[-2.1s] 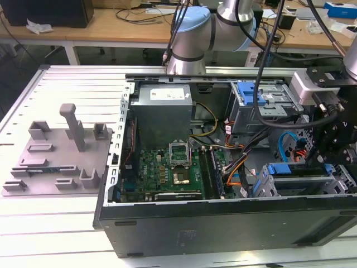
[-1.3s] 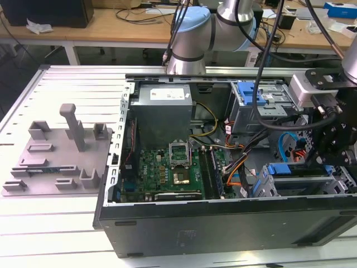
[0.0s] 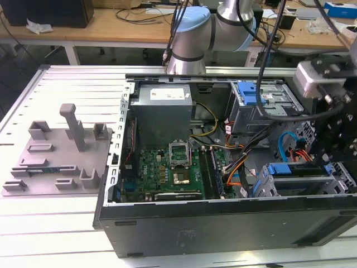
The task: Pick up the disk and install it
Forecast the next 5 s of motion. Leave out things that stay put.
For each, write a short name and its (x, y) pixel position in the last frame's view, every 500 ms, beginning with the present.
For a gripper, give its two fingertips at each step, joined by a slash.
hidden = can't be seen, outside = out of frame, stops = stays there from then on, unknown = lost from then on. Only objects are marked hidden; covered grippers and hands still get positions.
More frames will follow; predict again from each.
gripper: (319, 148)/(324, 158) (321, 145)/(327, 155) (321, 145)/(327, 155) (321, 145)/(327, 155) (321, 144)/(326, 154) (316, 137)/(321, 146) (311, 135)/(317, 143) (308, 134)/(314, 142) (305, 135)/(310, 143) (301, 136)/(306, 144) (301, 137)/(307, 146)

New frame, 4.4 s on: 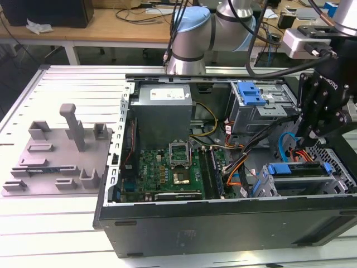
gripper: (302, 135)/(307, 144) (301, 137)/(307, 145) (301, 138)/(306, 146) (301, 139)/(306, 147) (303, 142)/(305, 144) (304, 143)/(306, 146) (307, 148)/(308, 151) stops

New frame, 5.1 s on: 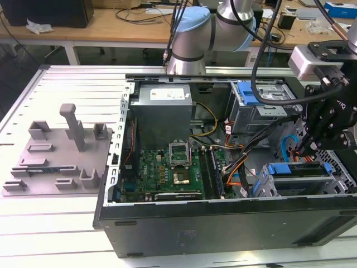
gripper: (306, 149)/(308, 152) (308, 150)/(310, 153) (309, 153)/(311, 156) (308, 153)/(309, 156) (307, 153)/(309, 156) (307, 153)/(309, 156) (307, 154)/(309, 157) (308, 155)/(309, 158) stops

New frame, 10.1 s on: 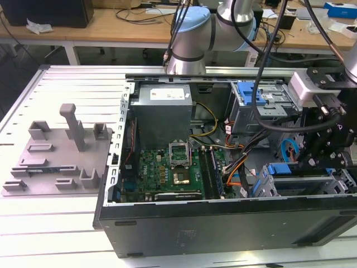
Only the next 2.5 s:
gripper: (304, 161)/(306, 165) (306, 156)/(309, 163) (311, 149)/(315, 156) (313, 146)/(317, 153) (315, 149)/(315, 149) (315, 149)/(315, 149)

